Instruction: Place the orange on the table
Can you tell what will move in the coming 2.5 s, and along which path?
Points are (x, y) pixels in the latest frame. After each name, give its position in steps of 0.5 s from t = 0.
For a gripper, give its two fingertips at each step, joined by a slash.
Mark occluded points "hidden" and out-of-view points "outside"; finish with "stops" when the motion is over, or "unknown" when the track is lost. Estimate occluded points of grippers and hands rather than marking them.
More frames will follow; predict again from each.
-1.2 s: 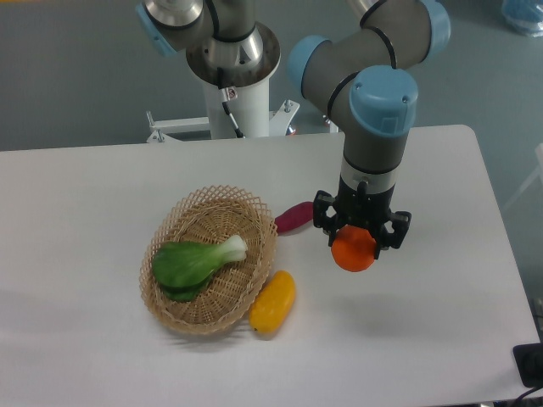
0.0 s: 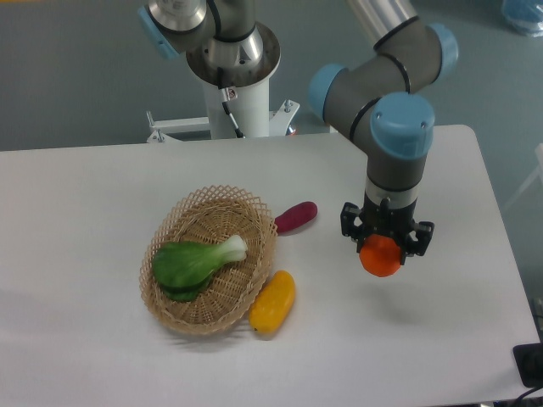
orange: (381, 255) (367, 271) (359, 279) (355, 282) (351, 284) (350, 285)
robot gripper: (361, 251)/(402, 260) (348, 267)/(387, 276) (340, 275)/(380, 285) (336, 276)/(379, 288) (331, 277)/(378, 290) (331, 277)/(381, 292)

